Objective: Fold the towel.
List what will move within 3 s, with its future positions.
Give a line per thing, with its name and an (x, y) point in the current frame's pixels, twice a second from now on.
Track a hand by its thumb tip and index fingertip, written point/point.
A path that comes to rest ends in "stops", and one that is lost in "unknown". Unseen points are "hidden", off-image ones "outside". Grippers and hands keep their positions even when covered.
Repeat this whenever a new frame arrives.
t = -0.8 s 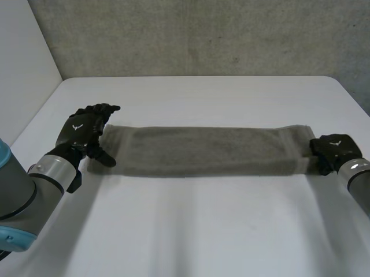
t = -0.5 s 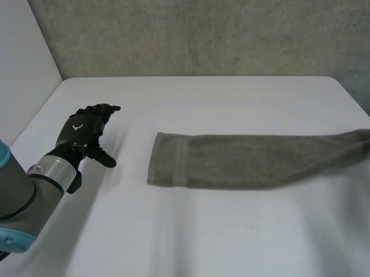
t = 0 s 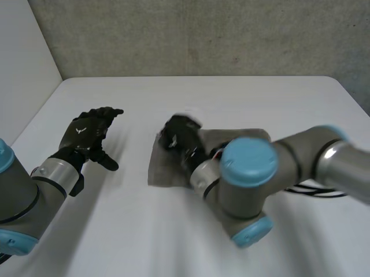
gray towel: (212, 159) (212, 159) (216, 160) (216, 161) (202, 162) stops
left black-gloved robot hand: (116, 167)/(121, 111) (146, 159)/(158, 107) (156, 162)/(170, 117) (153, 163)/(167, 122) (148, 141)/(160, 79) (173, 144)/(181, 86) (182, 178)/(193, 127)
right black-gloved robot hand: (166, 147)/(161, 137) (243, 165)/(225, 135) (274, 169)/(257, 141) (255, 171)/(246, 157) (181, 183)/(170, 169) (241, 164)/(227, 112) (228, 178)/(214, 135)

